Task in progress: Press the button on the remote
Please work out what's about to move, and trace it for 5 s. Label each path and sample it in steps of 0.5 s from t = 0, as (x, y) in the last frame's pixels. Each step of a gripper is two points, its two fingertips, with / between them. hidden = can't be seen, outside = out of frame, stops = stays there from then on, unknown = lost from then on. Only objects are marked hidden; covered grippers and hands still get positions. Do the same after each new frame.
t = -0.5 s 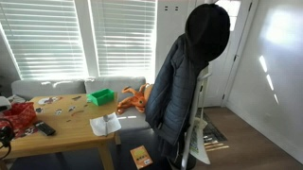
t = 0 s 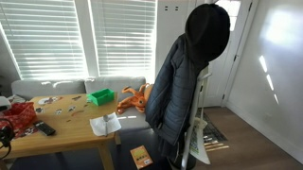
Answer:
gripper: (7, 145)/outside (7, 145)/outside (8, 144)/outside (24, 126)/outside (34, 117)/(24, 117) (35, 118)/(34, 118) (37, 121)/(37, 121) (40, 123)/(40, 123) stops

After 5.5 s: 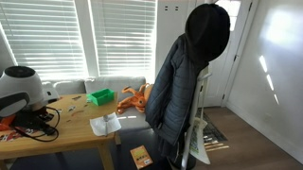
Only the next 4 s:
gripper: (41, 124)/(41, 124) (42, 124)/(42, 124) (42, 124)/(42, 124) (43, 124)/(42, 124) (42, 124)/(42, 124) (43, 122)/(43, 122) (39, 117)/(39, 117) (38, 120)/(25, 118) (34, 120)/(8, 116)

